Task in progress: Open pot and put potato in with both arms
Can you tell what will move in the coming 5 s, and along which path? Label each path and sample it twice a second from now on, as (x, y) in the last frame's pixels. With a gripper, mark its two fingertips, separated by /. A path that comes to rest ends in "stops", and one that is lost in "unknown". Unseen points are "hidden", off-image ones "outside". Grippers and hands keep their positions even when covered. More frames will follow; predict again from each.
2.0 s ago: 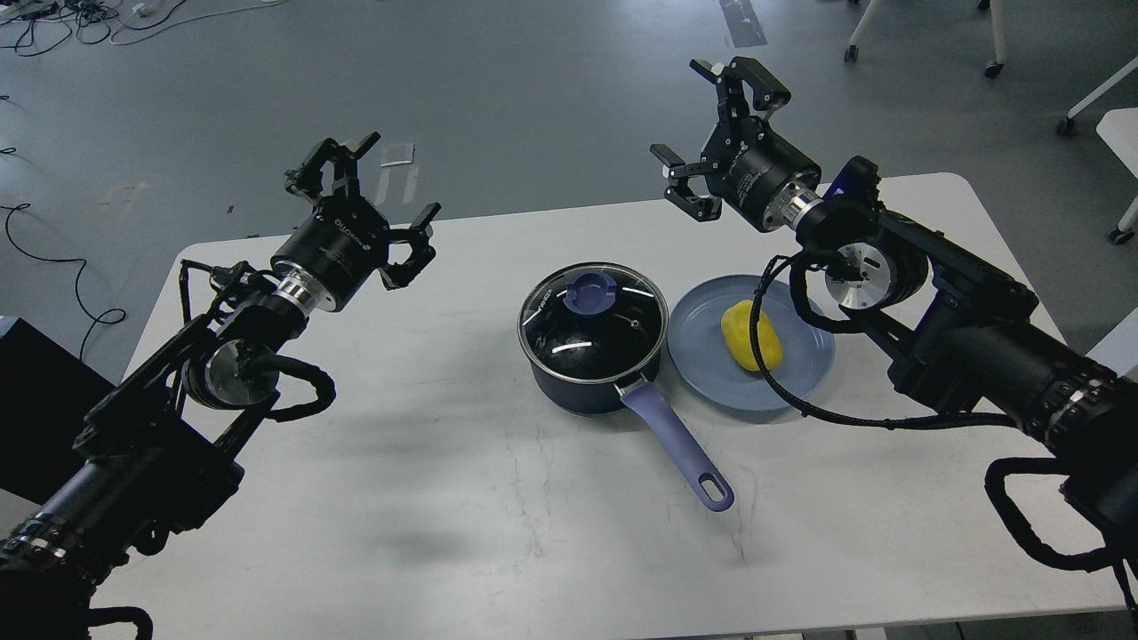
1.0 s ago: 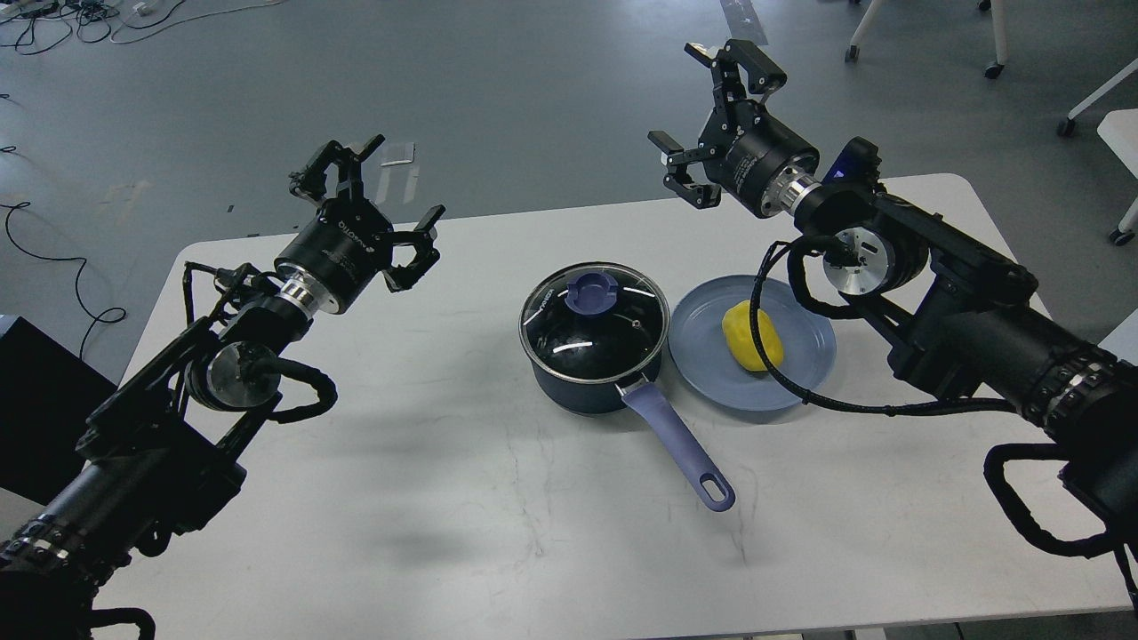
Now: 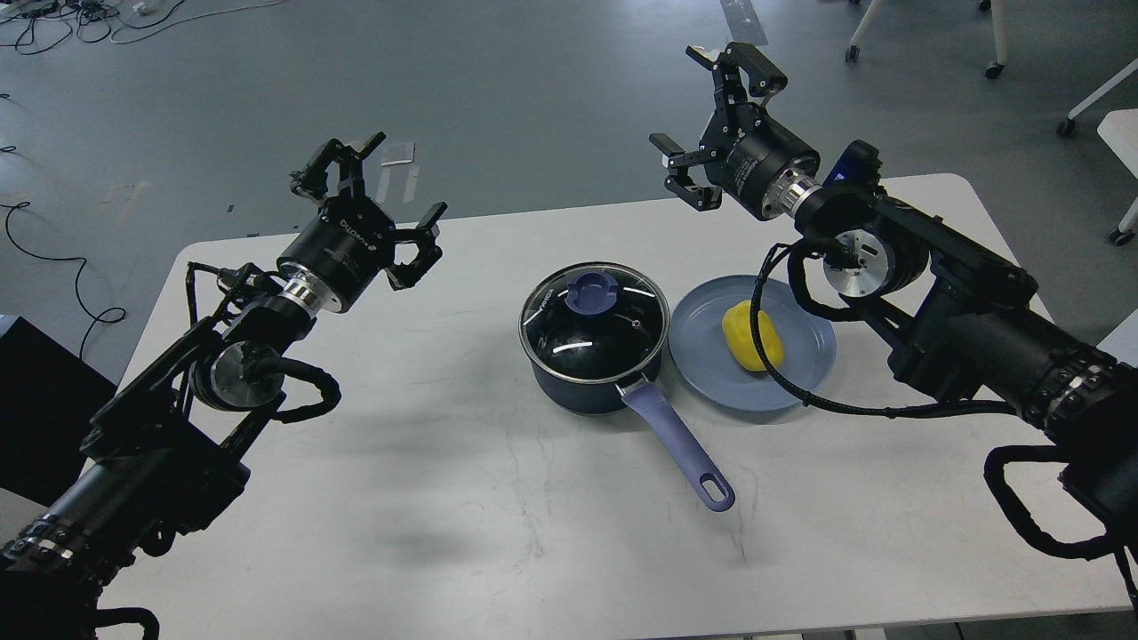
glass lid with blue knob: (594, 322) (594, 322) (594, 322) (594, 322) (594, 322) (594, 322) (594, 322) (594, 322) (595, 321) (591, 309) (533, 260)
robot's left gripper: (373, 132)/(433, 193) (396, 72)/(415, 139) (616, 166)/(567, 163) (619, 252)/(565, 218) (655, 274)/(603, 227) (650, 296)/(602, 246) (643, 310)/(595, 261) (636, 311)/(588, 265) (628, 302)/(602, 278) (618, 292)/(604, 279) (537, 195)/(521, 183)
robot's right gripper: (694, 48)/(657, 128) (721, 34)/(679, 113) (845, 25)/(792, 102) (899, 19)/(838, 94) (905, 27)/(844, 101) (907, 34)/(847, 107) (912, 37)/(852, 110) (915, 42)/(855, 114) (919, 55)/(859, 126) stops

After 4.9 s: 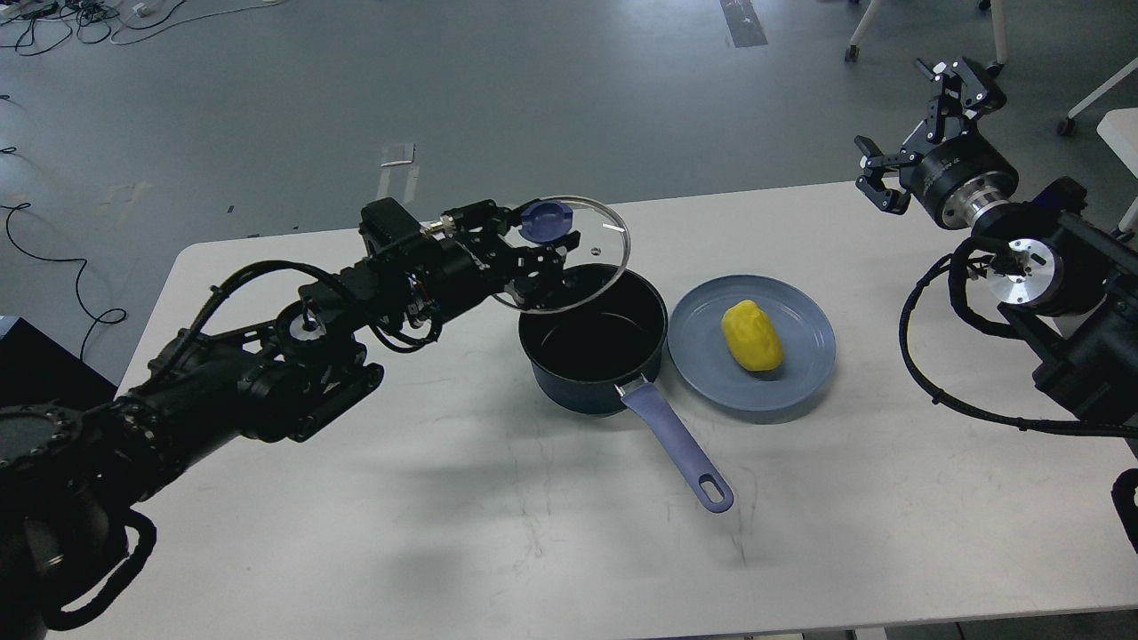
glass lid with blue knob: (558, 254) (400, 290) (371, 341) (394, 378) stops
robot's left gripper: (564, 213)/(549, 201) (381, 247)/(364, 238) (390, 320)/(374, 312) (414, 353)/(392, 341) (420, 370)/(375, 347) (415, 343)/(362, 325) (344, 211)/(287, 208) outside/(262, 43) (356, 31)/(403, 111) (369, 55)/(429, 125) (367, 62)/(428, 132)
robot's right gripper: (923, 60)/(865, 130) (926, 55)/(867, 126) (923, 60)/(865, 131) (927, 66)/(871, 136) (927, 64)/(871, 135) (925, 62)/(869, 133) (923, 57)/(867, 129) (904, 55)/(853, 128) (899, 49)/(850, 124) (880, 56)/(836, 131) (841, 65)/(805, 142)

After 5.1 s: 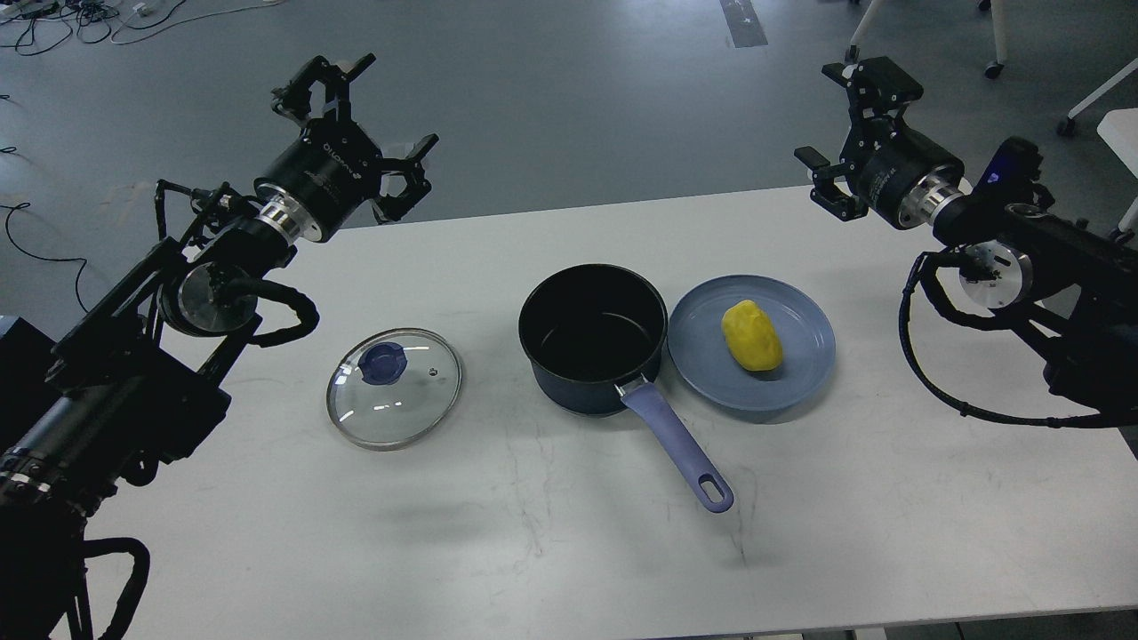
yellow potato: (752, 336) (752, 336) (752, 336) (752, 336) (752, 338) (740, 328) (714, 202) (617, 234) (599, 261) (592, 316) (614, 344)
robot's left gripper: (363, 53)/(425, 124) (343, 59)/(405, 130) (341, 62)/(404, 132) (333, 64)/(398, 133) (320, 75)/(386, 141) (321, 79)/(387, 145) (321, 78)/(386, 145) (316, 78)/(380, 145) (309, 76)/(375, 143) (303, 75)/(369, 142) (325, 87)/(388, 153)
robot's right gripper: (829, 66)/(802, 143) (737, 120)/(773, 146) (749, 199)/(799, 196) (722, 286)/(768, 277) (711, 316)/(749, 308) (716, 322)/(730, 318) (708, 185)/(721, 180) (576, 238)/(588, 229) (576, 260)/(590, 248) (556, 278)/(602, 238) (561, 81)/(605, 116)

